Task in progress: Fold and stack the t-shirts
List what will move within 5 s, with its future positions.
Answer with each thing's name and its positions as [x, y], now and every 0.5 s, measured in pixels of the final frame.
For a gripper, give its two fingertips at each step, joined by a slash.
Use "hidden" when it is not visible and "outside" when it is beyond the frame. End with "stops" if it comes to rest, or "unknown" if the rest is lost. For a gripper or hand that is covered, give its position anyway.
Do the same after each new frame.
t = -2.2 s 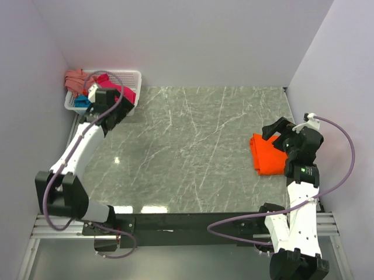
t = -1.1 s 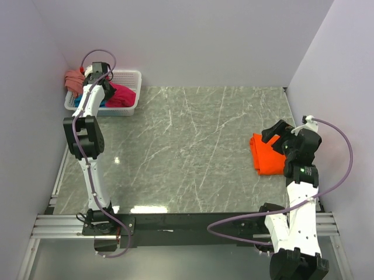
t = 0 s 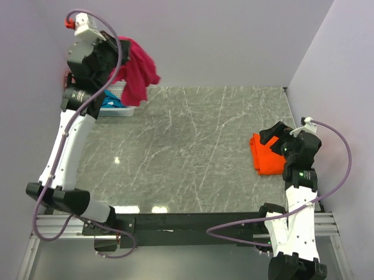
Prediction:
crimson t-shirt: [134, 71] [191, 117] [198, 139] [198, 139] [198, 139] [195, 140] [189, 142] [189, 138] [192, 128] [194, 129] [196, 96]
robot's left gripper: [127, 41]/[128, 41] [187, 89]/[187, 89] [170, 131]/[186, 127] [170, 161]/[185, 158] [184, 153]/[184, 153] [168, 156]/[168, 156] [152, 160]/[152, 160] [150, 153]/[150, 153] [137, 109]/[137, 109] [114, 86]/[114, 86] [131, 43]/[131, 43]
robot's right gripper: [262, 131]/[277, 139] [259, 132]/[274, 140] [251, 135]/[267, 142] [237, 140]/[253, 146] [233, 141]/[248, 147] [224, 135]/[238, 140] [221, 143]/[232, 146] [226, 143]/[226, 143] [254, 111]/[254, 111] [278, 101]/[278, 101] [269, 69]/[269, 69]

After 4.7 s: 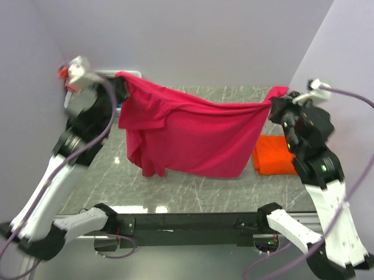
crimson t-shirt: [193, 131] [197, 79] [191, 113] [188, 133] [187, 145] [186, 145] [176, 149] stops
robot's left gripper: [123, 75]/[123, 75] [132, 31]/[132, 31] [133, 119]/[133, 118] [121, 164]/[139, 153] [135, 146]/[150, 135] [138, 144]/[153, 134] [121, 157]/[136, 146] [130, 138]/[146, 127] [144, 117]/[159, 109] [154, 113]/[169, 107] [157, 109]/[171, 102]
robot's right gripper: [273, 96]/[273, 96] [272, 59]/[272, 59] [256, 126]/[256, 126] [239, 155]/[255, 161] [232, 143]/[247, 148] [222, 141]/[236, 146] [218, 134]/[233, 137] [217, 117]/[231, 121] [223, 120]/[237, 123] [235, 119]/[249, 123] [236, 117]/[240, 118]

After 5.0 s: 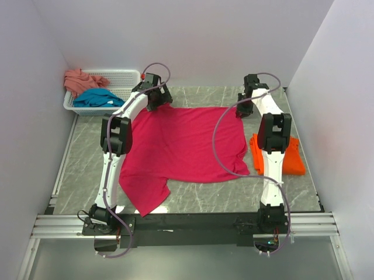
crimson t-shirt: [176, 149] [178, 146] [183, 142] stops
robot's left gripper: [157, 109]/[171, 102] [160, 108]/[174, 101] [165, 102]/[178, 95] [162, 103]/[179, 95] [142, 183]/[159, 173] [146, 205]/[157, 199] [145, 199]/[145, 199] [128, 189]/[128, 189] [124, 185]/[124, 185] [128, 186]/[128, 186] [130, 188]/[130, 188]
robot's right gripper: [236, 117]/[240, 118] [243, 116]/[243, 116] [245, 108]/[255, 109] [243, 104]/[259, 109] [240, 141]/[255, 149] [240, 142]/[254, 150] [241, 152]/[254, 158] [242, 165]/[252, 172] [244, 170]/[252, 176] [244, 169]/[249, 174] [249, 178]/[249, 178]

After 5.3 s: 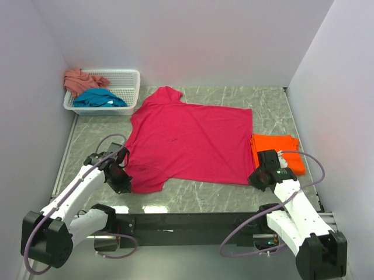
crimson t-shirt: [183, 143] [184, 142] [186, 140] [186, 135] [187, 132] [188, 130] [188, 130] [187, 131] [183, 135] [177, 151] [176, 155]
robot's left gripper: [130, 191]/[130, 191] [137, 178]/[137, 178] [144, 154]/[144, 154] [147, 136]/[147, 136] [149, 121]/[149, 121] [155, 109]/[157, 109] [146, 114]/[163, 109] [141, 138]/[158, 131] [131, 152]/[146, 142] [116, 182]/[132, 168] [132, 160]/[149, 149]
robot's right gripper: [250, 183]/[250, 183] [249, 179]/[249, 179] [248, 162]/[248, 162] [250, 153]/[250, 153] [250, 147]/[250, 147] [248, 141]/[248, 141] [243, 135]/[254, 140] [229, 142]/[240, 146] [227, 152]/[238, 155] [224, 172]/[237, 175] [224, 156]/[237, 160]

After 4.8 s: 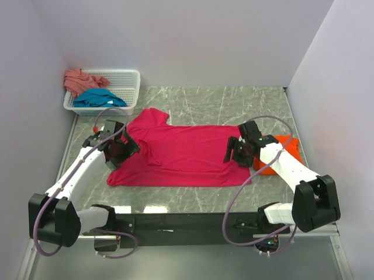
robot's left gripper: [122, 166]/[138, 152] [145, 164]/[162, 155] [155, 151]/[171, 143] [158, 140]/[174, 132] [146, 159]/[163, 151] [158, 149]/[175, 142] [156, 135]/[174, 130] [150, 145]/[168, 140] [125, 176]/[142, 165] [113, 181]/[126, 166] [109, 185]/[122, 170]
robot's right gripper: [224, 162]/[238, 166] [227, 157]/[241, 160] [235, 155]/[250, 160] [238, 154]/[252, 159] [233, 155]/[247, 159] [233, 154]/[247, 159] [233, 147]/[247, 152] [229, 151]/[242, 155] [224, 170]/[237, 174] [224, 173]/[237, 178] [231, 183]/[245, 190]

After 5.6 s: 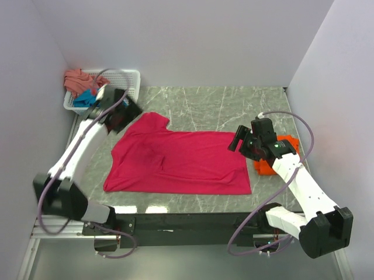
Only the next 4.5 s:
robot's left gripper: [124, 126]/[140, 112] [147, 105]/[162, 98] [148, 113]/[157, 110] [152, 116]/[152, 116] [152, 116]/[152, 116] [151, 114]/[151, 114] [150, 117]/[150, 117] [149, 116]/[149, 116] [145, 117]/[145, 117] [136, 130]/[136, 130]
robot's right gripper: [229, 148]/[244, 154] [233, 144]/[249, 151] [234, 146]/[249, 152] [235, 146]/[251, 152] [231, 130]/[246, 135] [231, 128]/[242, 132] [234, 133]/[241, 135] [237, 136]/[237, 136] stops

